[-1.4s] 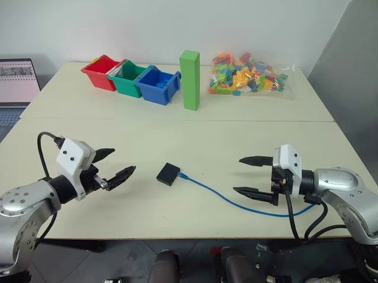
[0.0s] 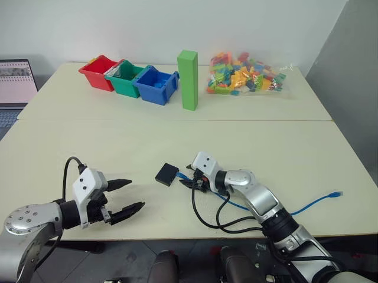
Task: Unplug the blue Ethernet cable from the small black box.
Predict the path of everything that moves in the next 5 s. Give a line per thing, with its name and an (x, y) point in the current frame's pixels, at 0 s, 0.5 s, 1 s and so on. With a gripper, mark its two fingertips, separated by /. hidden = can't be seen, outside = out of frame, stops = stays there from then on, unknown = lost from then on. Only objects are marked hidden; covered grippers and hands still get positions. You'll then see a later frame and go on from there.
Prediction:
small black box: (167, 175) (167, 175) (161, 176) (158, 175) (158, 177) (160, 182) (161, 184) (161, 185) (161, 187) (161, 192) (154, 186)
blue Ethernet cable: (259, 210) (258, 207) (256, 197) (254, 194) (254, 194) (257, 197) (259, 198) (259, 198) (260, 194) (266, 193) (284, 172)
left gripper: (132, 181)/(145, 203) (135, 178)/(146, 194) (160, 171)/(164, 179) (159, 173)/(162, 178) (159, 176)/(162, 181) (161, 183)/(164, 187) (162, 184)/(164, 189) (162, 186)/(164, 191) (162, 188)/(164, 192) (162, 192)/(164, 197) (155, 186)/(158, 191)
right gripper: (186, 167)/(179, 180) (181, 169)/(179, 174) (174, 164)/(175, 170) (171, 162)/(172, 169) (172, 162)/(173, 173) (178, 165)/(177, 185) (175, 172)/(173, 186) (176, 172)/(174, 183) (176, 177)/(174, 183) (183, 182)/(181, 187) (203, 138)/(201, 142)

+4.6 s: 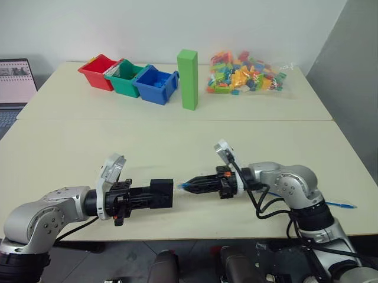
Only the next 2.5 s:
small black box: (161, 193) (152, 184) (154, 180) (150, 145) (142, 133) (140, 139)
blue Ethernet cable: (267, 193) (289, 166) (301, 158) stops
left gripper: (162, 193)/(164, 198) (154, 184)/(156, 189) (155, 180)/(158, 185) (150, 143)/(155, 148) (138, 131)/(148, 138) (128, 147)/(145, 155)
right gripper: (185, 183)/(183, 188) (207, 127)/(206, 130) (228, 123)/(225, 126) (219, 121)/(207, 131) (204, 134)/(194, 150) (207, 139)/(197, 155)

